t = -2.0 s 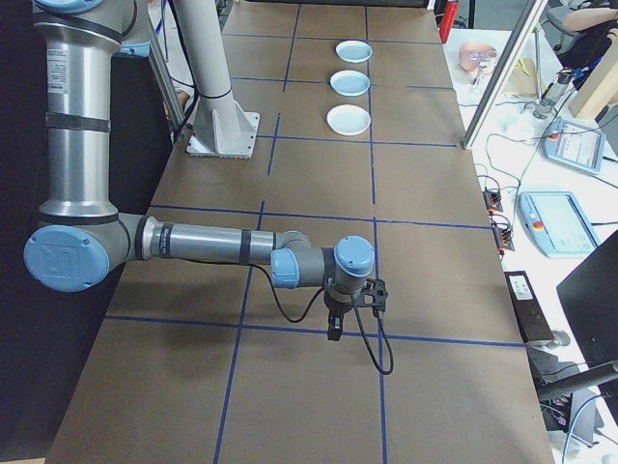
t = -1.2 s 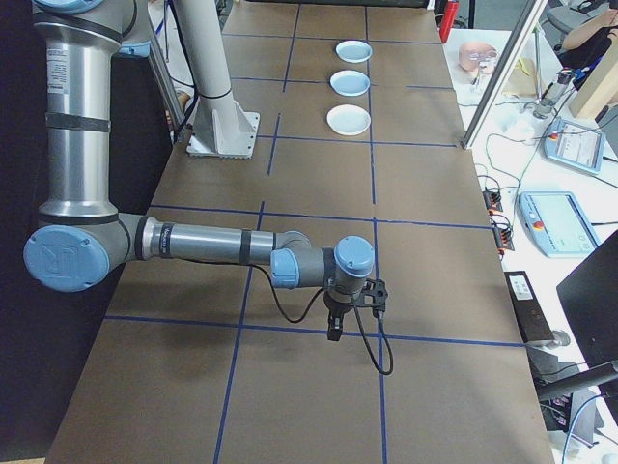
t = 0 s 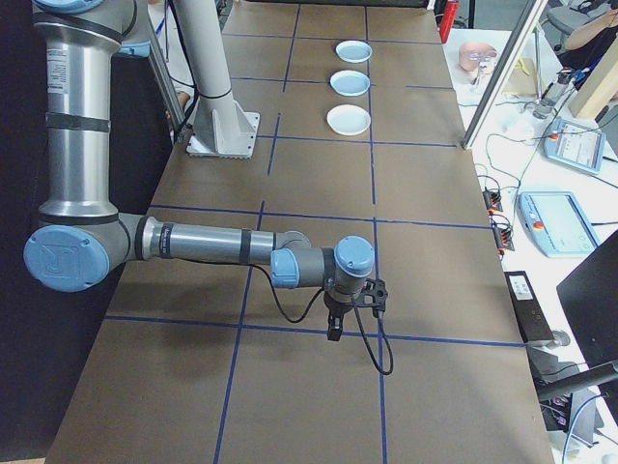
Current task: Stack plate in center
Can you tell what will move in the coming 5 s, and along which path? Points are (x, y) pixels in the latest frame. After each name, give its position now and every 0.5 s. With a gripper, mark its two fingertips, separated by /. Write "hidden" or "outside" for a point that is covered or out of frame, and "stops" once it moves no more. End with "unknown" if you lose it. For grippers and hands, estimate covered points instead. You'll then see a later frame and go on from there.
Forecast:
light blue plate: (353, 51) (353, 51) (353, 51) (353, 51) (353, 51) (353, 50) (353, 48) (353, 57) (352, 65) (349, 74) (347, 79)
right gripper: outside outside (361, 33)/(361, 29) (358, 38)/(358, 35) (355, 43)/(355, 40) (355, 42)/(355, 40) (356, 41)/(356, 39) (356, 48)/(356, 46) (354, 56)/(354, 54) (351, 65)/(351, 63) (349, 70)/(349, 67)

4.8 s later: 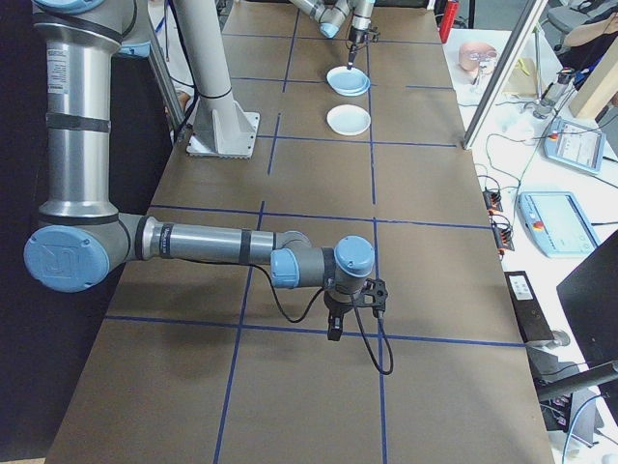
white plate: (349, 120) (349, 120) (349, 120) (349, 120) (349, 120) (349, 120) (349, 120) (349, 120) (352, 115) (362, 101) (367, 89)
right gripper: (349, 70)/(349, 68) (350, 70)/(350, 67) (351, 70)/(351, 66) (354, 69)/(354, 65) (358, 75)/(358, 71) (358, 86)/(358, 82) (354, 98)/(354, 94) (349, 106)/(349, 103) (350, 105)/(350, 102) (361, 90)/(361, 88) (366, 78)/(366, 76)

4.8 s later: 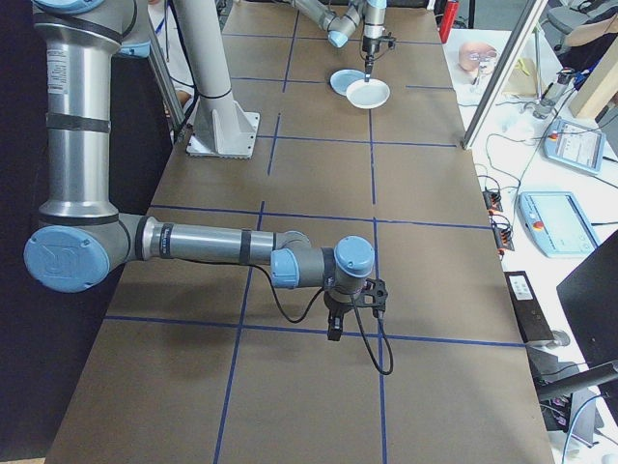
white plate: (368, 93) (366, 84) (364, 77) (362, 75) (356, 73) (353, 75) (351, 78) stops
right gripper: (367, 82)/(367, 80) (366, 73)/(366, 71) (364, 67)/(364, 65) (362, 64)/(362, 63) (357, 63)/(357, 61) (356, 58)/(356, 55) (358, 49)/(358, 46) (360, 41)/(360, 38) outside outside outside

